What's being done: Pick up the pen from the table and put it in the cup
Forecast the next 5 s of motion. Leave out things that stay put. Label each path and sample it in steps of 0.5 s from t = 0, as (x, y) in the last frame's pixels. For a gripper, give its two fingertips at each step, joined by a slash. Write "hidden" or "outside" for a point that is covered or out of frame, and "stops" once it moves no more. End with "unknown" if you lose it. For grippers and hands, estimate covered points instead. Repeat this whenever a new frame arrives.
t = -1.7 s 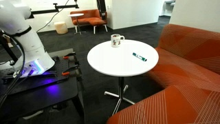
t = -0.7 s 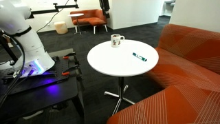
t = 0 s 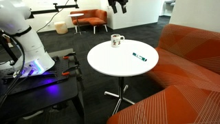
gripper: (125, 12)/(116, 13) (135, 12)/(122, 15) (137, 20)/(123, 22) (137, 20)/(124, 23) (143, 20)/(129, 24) (146, 28)/(134, 32) (146, 37)/(135, 40) (146, 40)/(134, 42) (146, 41)/(135, 44) (147, 44)/(136, 47) (147, 48)/(137, 50)

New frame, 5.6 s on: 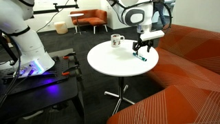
green and white marker: (140, 57) (140, 57) (142, 56) (144, 52) (144, 46) (144, 40) (141, 36) (139, 32) (136, 28) (130, 25) (123, 24)
gripper: (148, 52)/(138, 54) (148, 55)/(139, 58) (147, 57)/(142, 58) (147, 55)/(145, 55) (149, 48)/(146, 49) (147, 42)/(145, 43) (144, 39)/(142, 40) (142, 34)/(140, 35) (139, 32)/(136, 32) (133, 29)/(131, 29) (125, 28)/(124, 28)

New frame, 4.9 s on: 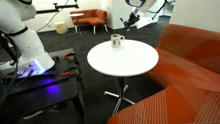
green and white marker: (125, 24) (119, 24) (116, 24) (115, 25) (113, 25) (113, 27) (113, 29) (114, 32) (115, 39) stops
gripper: (127, 28)/(126, 29) (121, 27)/(120, 28) (117, 27)/(116, 27) (116, 28)/(115, 28) (115, 29)/(114, 30) (116, 30)/(114, 30) (116, 32)/(115, 32) (117, 31)/(114, 33) (119, 29)/(113, 32) (119, 21)/(113, 25) (119, 19)/(113, 22)

